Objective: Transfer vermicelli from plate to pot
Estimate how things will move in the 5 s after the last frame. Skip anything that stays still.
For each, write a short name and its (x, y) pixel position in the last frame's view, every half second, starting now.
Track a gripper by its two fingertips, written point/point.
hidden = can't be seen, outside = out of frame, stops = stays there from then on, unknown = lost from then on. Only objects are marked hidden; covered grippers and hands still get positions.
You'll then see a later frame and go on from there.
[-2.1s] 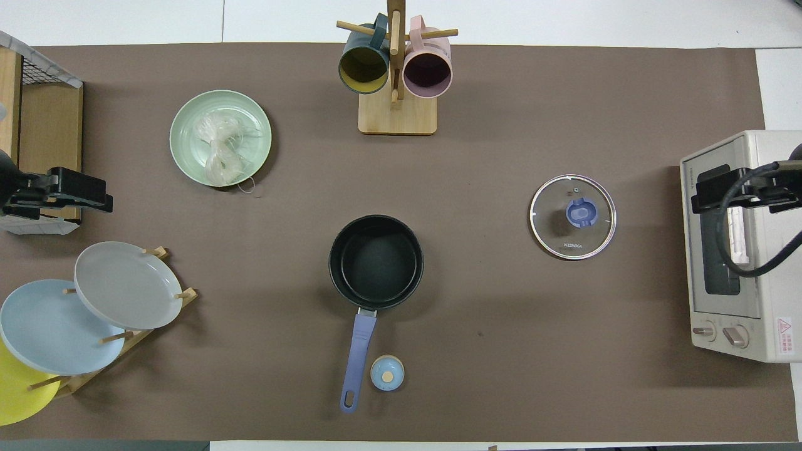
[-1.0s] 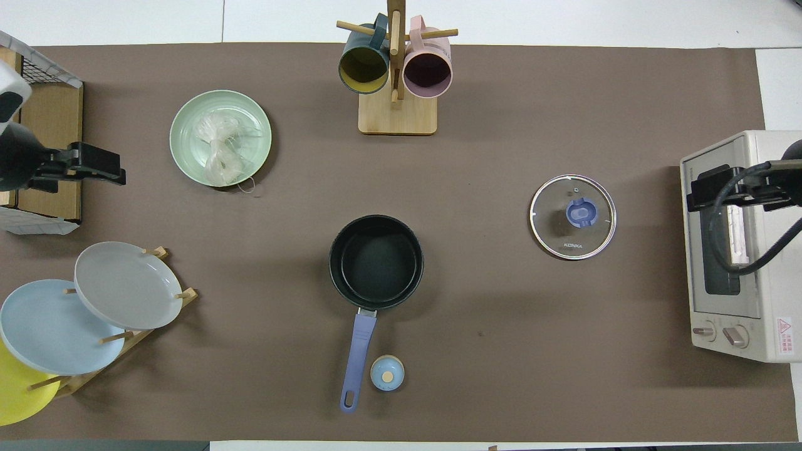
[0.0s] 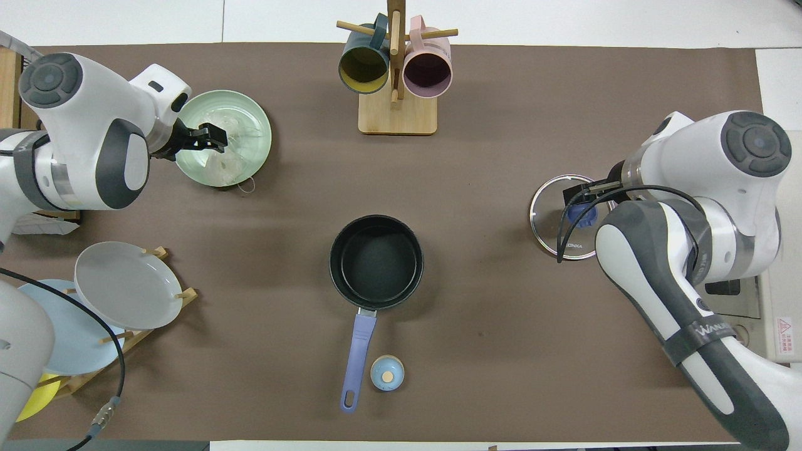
white vermicelli bundle: (222, 145) (222, 145) (214, 143) (220, 150) (319, 216) (378, 270) (384, 273) (374, 268) (372, 263) hidden hidden
glass lid with blue knob: (573, 217) (573, 217) (573, 217) (573, 217) (577, 214) (589, 208) (575, 211) (552, 214) (474, 227) (378, 261) hidden
robot's left gripper: (217, 145)/(172, 153) (234, 146)/(194, 153) (219, 145)/(208, 147) (210, 136)/(198, 142) (345, 225)/(332, 231) (392, 275)/(381, 279) (388, 264)/(378, 268) (376, 254)/(353, 261) (238, 209)/(182, 225) (142, 213)/(80, 223) (120, 223)/(52, 233)
robot's right gripper: (618, 191)/(571, 199) (608, 207)/(564, 216) (597, 209)/(559, 218) (591, 210)/(562, 217) (597, 204)/(567, 211) (616, 196)/(582, 204) (597, 200)/(561, 208) (586, 202)/(549, 209) (481, 226)/(440, 226) (404, 259)/(366, 259) (393, 262)/(358, 261)

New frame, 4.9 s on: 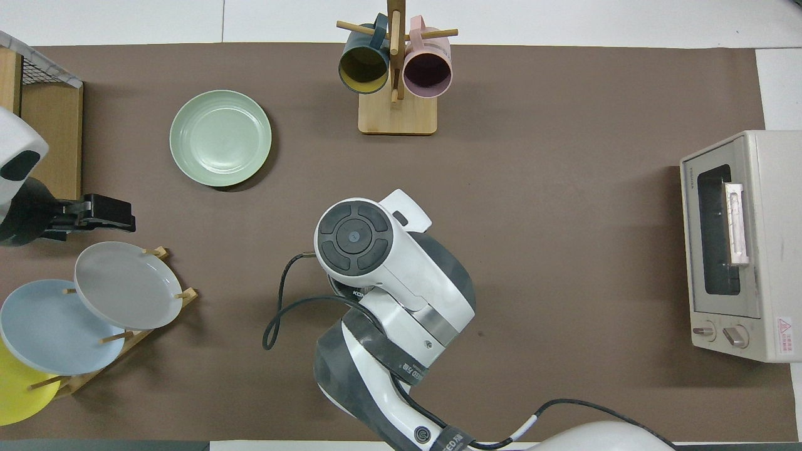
robot's left gripper: (128, 222)/(62, 231) (108, 209)/(36, 218) (118, 202)/(48, 209) stops
robot's right gripper: (393, 262)/(357, 261) (394, 262)/(359, 262) (391, 263)/(357, 261) (392, 261)/(357, 260) (401, 257)/(353, 255) (445, 227)/(391, 222) (590, 218)/(523, 218) (736, 226)/(658, 229) (749, 215)/(674, 217) (764, 215)/(689, 214) (768, 218)/(694, 217)

